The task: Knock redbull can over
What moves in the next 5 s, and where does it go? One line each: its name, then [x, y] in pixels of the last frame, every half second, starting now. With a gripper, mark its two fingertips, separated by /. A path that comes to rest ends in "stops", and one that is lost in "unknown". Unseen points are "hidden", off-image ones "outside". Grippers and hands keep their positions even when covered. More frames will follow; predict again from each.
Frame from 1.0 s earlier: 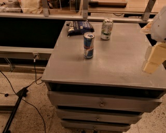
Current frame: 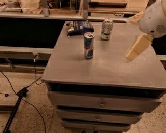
blue and silver Red Bull can: [89, 45] [89, 45] [89, 45] [89, 45] [89, 45] [89, 45] [89, 45] [89, 44] [90, 41] [92, 39] [97, 50]
robot gripper with yellow fingers: [126, 61]/[127, 21] [110, 54]/[112, 18] [108, 54]/[110, 18] [100, 57]/[105, 24] [90, 59]/[97, 30] [83, 58]/[91, 35] [80, 53]/[87, 39] [81, 48]/[85, 40] [84, 45]/[87, 37] [87, 46]/[89, 37] [95, 58]/[94, 49]

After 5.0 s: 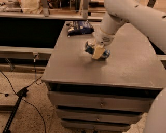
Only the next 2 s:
blue and silver Red Bull can: [97, 50] [100, 52] [101, 54] [101, 55] [101, 57]
robot gripper with yellow fingers: [95, 58]/[94, 49] [98, 61]/[98, 51] [102, 63]/[101, 50] [106, 66]/[103, 47] [111, 69]/[106, 43]

